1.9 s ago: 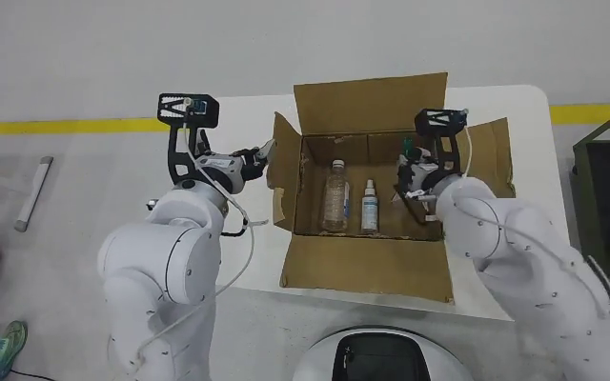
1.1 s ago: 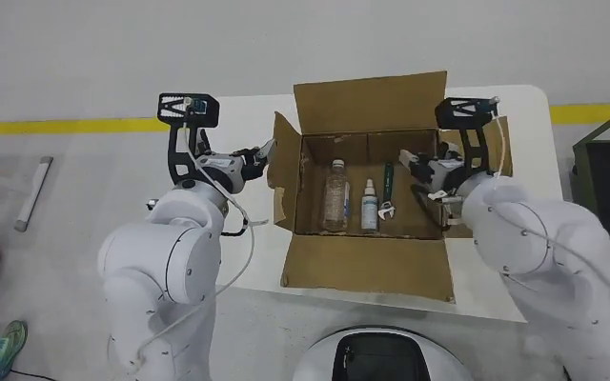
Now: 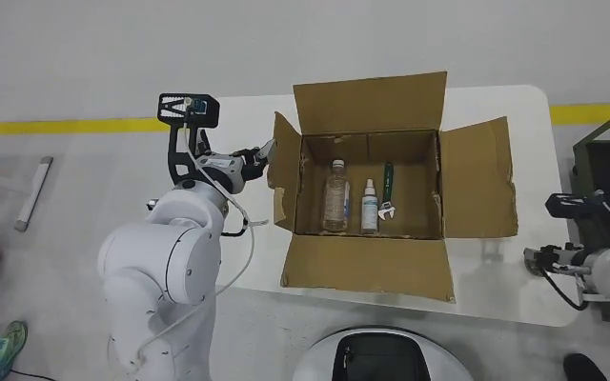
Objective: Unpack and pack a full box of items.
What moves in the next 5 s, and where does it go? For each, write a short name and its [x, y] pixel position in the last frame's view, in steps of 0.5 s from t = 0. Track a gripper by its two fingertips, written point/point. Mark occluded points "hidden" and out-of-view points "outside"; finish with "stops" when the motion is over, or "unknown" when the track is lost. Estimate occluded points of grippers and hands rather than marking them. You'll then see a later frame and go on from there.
round metal flange: [539, 264] [539, 264] [539, 264] [529, 249] [504, 212] [479, 175] [433, 162] [413, 181] [409, 202] stops
robot's right gripper: [521, 253]/[573, 257] [521, 259]/[568, 264] [524, 262]/[564, 267] [526, 261]/[555, 265] [540, 237]/[550, 239] [547, 156]/[557, 156] [424, 164]/[432, 162] [406, 182]/[420, 179] [403, 160]/[435, 157] [596, 138]/[596, 138] [470, 155]/[470, 155]

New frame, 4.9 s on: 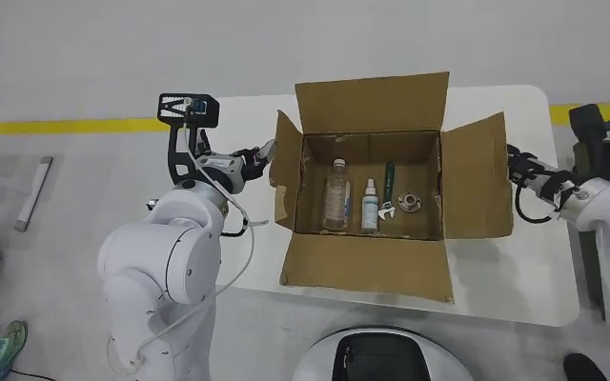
brown cardboard box: [376, 185] [368, 185] [368, 185] [369, 185] [370, 185] [370, 193] [369, 210] [371, 207] [380, 197] [385, 182] [386, 179]
robot's left gripper: [200, 142]/[279, 146] [200, 142]/[278, 146] [219, 156]/[244, 156] [280, 166]/[281, 166] [320, 183]/[320, 183] [295, 178]/[322, 187] [215, 197]/[281, 212] [215, 234]/[274, 257] [246, 219]/[300, 257] [268, 186]/[327, 219] [264, 177]/[324, 201]
robot's right gripper: [489, 153]/[489, 153] [405, 190]/[405, 190] [513, 127]/[513, 127] [498, 101]/[498, 101] [448, 88]/[448, 88] [428, 98]/[428, 98] [411, 155]/[411, 155] [395, 172]/[395, 172] [393, 163]/[394, 163] [410, 143]/[410, 144] [417, 133]/[418, 133]

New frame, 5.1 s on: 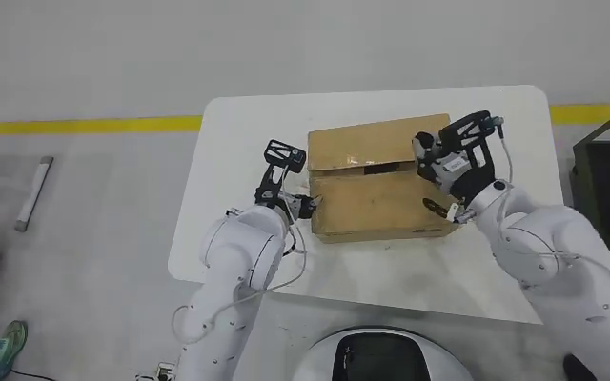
robot's left gripper: [264, 178]/[323, 201] [259, 175]/[319, 196] [239, 177]/[303, 188] [233, 175]/[297, 186] [248, 182]/[301, 207] [254, 165]/[308, 189] [249, 149]/[310, 171] [282, 129]/[343, 161] [321, 127]/[374, 167] [354, 124]/[404, 167] [383, 120]/[432, 166]
robot's right gripper: [411, 140]/[411, 140] [395, 149]/[395, 149] [394, 147]/[395, 147] [392, 150]/[392, 149] [391, 153]/[392, 153] [384, 153]/[384, 153] [380, 150]/[381, 150] [437, 110]/[438, 110] [501, 126]/[501, 126] [523, 142]/[523, 142] [533, 142]/[533, 142]

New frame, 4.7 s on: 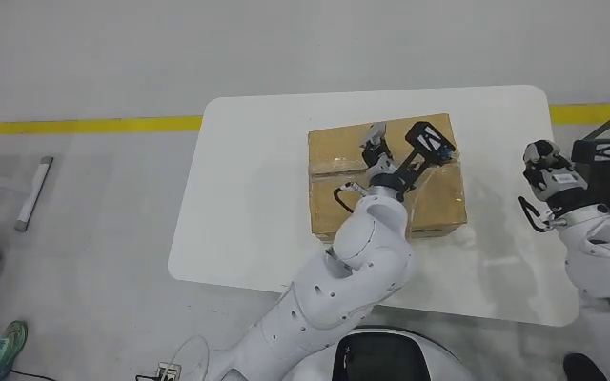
brown cardboard box: [386, 179] [386, 179] [386, 179] [386, 179] [386, 179] [386, 179] [386, 179] [386, 179] [386, 179] [375, 180] [367, 180]
robot's left gripper: [368, 124]/[417, 168] [371, 116]/[425, 160] [222, 142]/[296, 156] [165, 177]/[244, 176] [186, 167]/[262, 174] [203, 160]/[276, 172] [218, 157]/[289, 171] [226, 157]/[296, 172] [228, 156]/[298, 173] [229, 153]/[301, 171] [249, 162]/[321, 188]
robot's right gripper: [527, 144]/[528, 144] [538, 134]/[538, 134] [453, 127]/[453, 126] [321, 154]/[322, 153] [328, 159]/[328, 158] [352, 160]/[352, 160] [389, 156]/[390, 155] [429, 154]/[430, 153] [512, 136]/[513, 136] [440, 165]/[441, 165] [518, 172]/[531, 170]

